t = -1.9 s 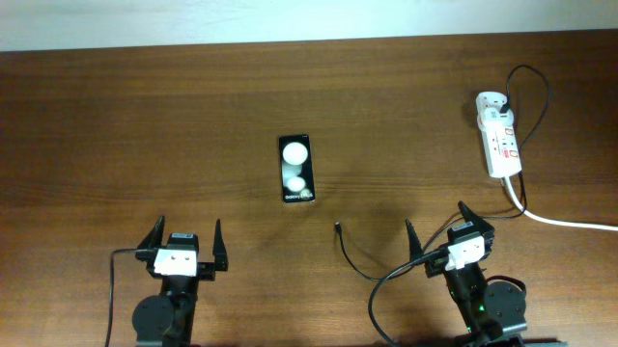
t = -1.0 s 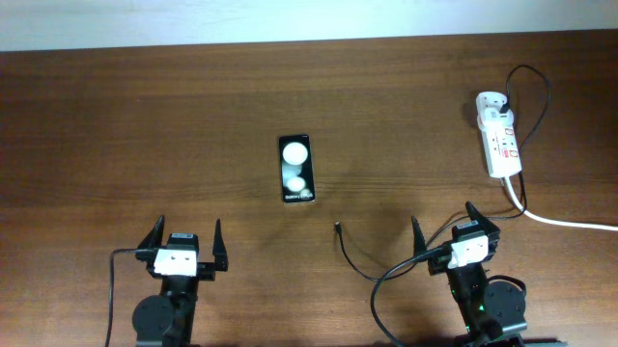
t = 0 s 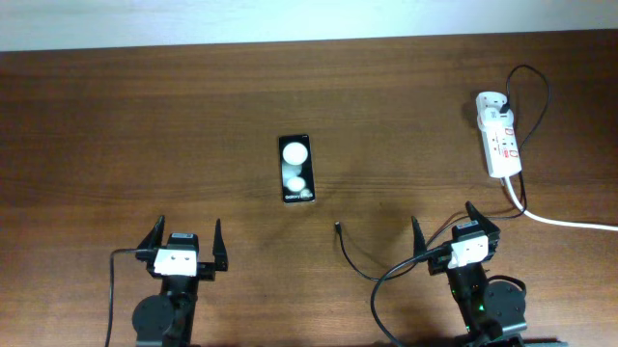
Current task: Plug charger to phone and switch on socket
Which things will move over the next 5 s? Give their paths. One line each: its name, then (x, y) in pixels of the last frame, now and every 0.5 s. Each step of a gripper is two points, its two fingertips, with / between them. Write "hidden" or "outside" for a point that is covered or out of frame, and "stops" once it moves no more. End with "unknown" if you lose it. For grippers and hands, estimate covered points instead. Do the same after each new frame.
robot's left gripper: (164, 218)/(217, 221) (164, 218)/(217, 221) (158, 213)/(213, 215) (130, 206)/(194, 208) (187, 160)/(234, 159) (216, 160)/(232, 159) (209, 160)/(240, 156) (252, 160)/(295, 161) (283, 170)/(324, 169) (277, 160)/(317, 159) (274, 168)/(314, 167)

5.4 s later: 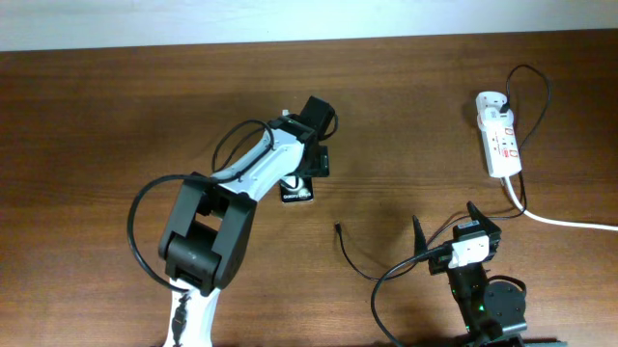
black smartphone: (295, 168) (296, 170) (293, 184) (289, 201) (289, 201) (289, 201) (288, 201) (288, 201) (293, 202) (285, 205) (288, 205)
robot's left gripper: (275, 169)/(315, 168) (281, 189)/(315, 188) (280, 169)/(312, 171) (275, 190)/(316, 191) (276, 183)/(317, 187) (275, 186)/(316, 189) (272, 186)/(312, 186) (270, 197)/(311, 198) (279, 195)/(315, 195) (269, 202)/(308, 200) (276, 201)/(305, 201)

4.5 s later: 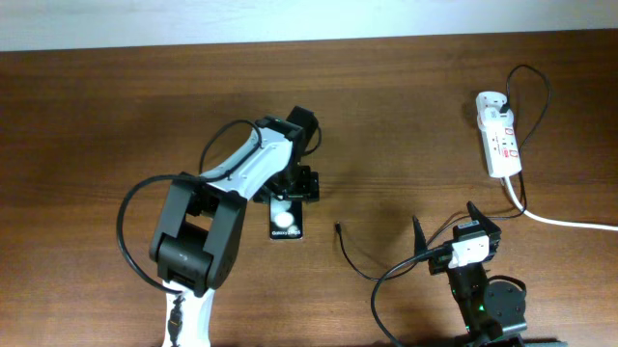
black smartphone: (285, 205) (288, 205) (281, 197) (284, 192) (287, 191) (289, 192) (294, 186) (301, 159) (304, 140) (305, 136) (298, 142)
robot's left gripper: (269, 202)/(308, 200) (276, 201)/(305, 201) (269, 192)/(297, 191) (279, 185)/(306, 184) (277, 186)/(305, 185) (279, 186)/(307, 183) (280, 185)/(315, 178) (312, 144)/(313, 145) (313, 137)/(313, 138) (314, 132)/(314, 132) (313, 130)/(313, 129)
robot's right gripper: (416, 216)/(467, 203) (416, 216)/(467, 203) (415, 217)/(465, 203) (364, 183)/(397, 164) (291, 199)/(308, 200) (290, 198)/(301, 198) (294, 197)/(294, 197) (312, 159)/(312, 159) (307, 157)/(307, 157) (309, 154)/(309, 154) (339, 150)/(339, 148)

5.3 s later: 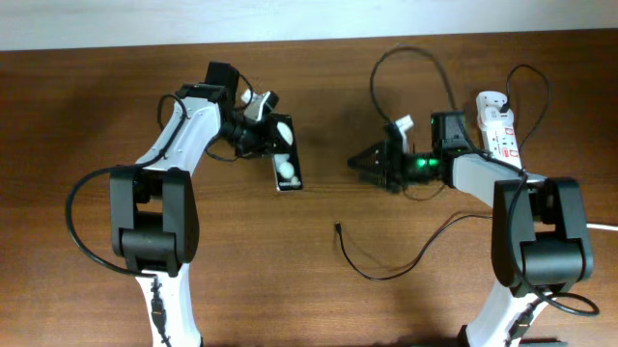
black smartphone: (285, 153) (282, 170) (285, 173) (282, 168) (279, 159) (283, 158) stops
robot's left gripper: (290, 149)/(291, 149) (289, 166)/(291, 166) (286, 162)/(291, 162) (287, 165)/(288, 165) (288, 154)/(289, 154) stops
robot's right gripper: (350, 164)/(360, 177) (338, 193)/(364, 201) (338, 193)/(364, 201) (338, 193)/(364, 201) (345, 233)/(378, 230) (339, 245)/(374, 237) (339, 243)/(359, 234) (334, 239)/(347, 233) (340, 239)/(348, 236) (337, 241)/(355, 234) (351, 237)/(352, 237)

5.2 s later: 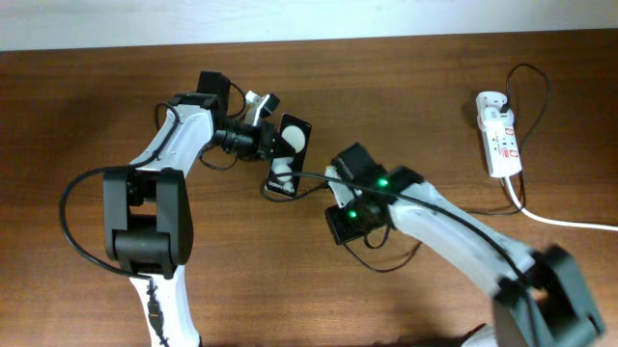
black smartphone: (288, 155) (274, 147) (287, 150) (289, 148) (289, 147) (289, 146) (290, 145) (290, 144) stops
black charger cable: (465, 211) (442, 211) (433, 206) stops
robot's left gripper: (294, 151)/(294, 151) (279, 143)/(279, 143) (295, 146)/(295, 146) (295, 142)/(295, 142) (293, 142)/(294, 142) (294, 141)/(295, 141) stops
robot's right gripper: (332, 231)/(332, 231) (286, 228)/(286, 228) (283, 209)/(283, 209) (277, 217)/(277, 217) (285, 211)/(286, 211) (286, 204)/(286, 204) (286, 204)/(286, 204) (286, 202)/(286, 202) (286, 200)/(286, 200) (286, 198)/(286, 198) (287, 195)/(287, 195)

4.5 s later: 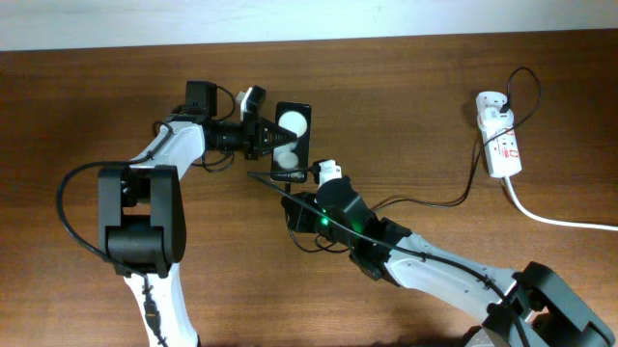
black smartphone: (291, 142) (291, 140) (290, 153) (290, 166) stops
robot's left gripper: (296, 139)/(296, 139) (296, 137)/(296, 137) (299, 145)/(299, 145) (292, 165)/(300, 162) (281, 163)/(308, 155) (273, 162)/(303, 151) (260, 162)/(289, 149) (231, 165)/(257, 144) stops
robot's right gripper: (286, 198)/(286, 198) (287, 195)/(287, 195) (293, 178)/(329, 183) (342, 197)/(378, 211) (343, 196)/(380, 211) (343, 196)/(380, 211) (343, 196)/(380, 211) (343, 201)/(380, 215) (437, 156)/(482, 181) (509, 145)/(544, 178) (523, 134)/(553, 168)

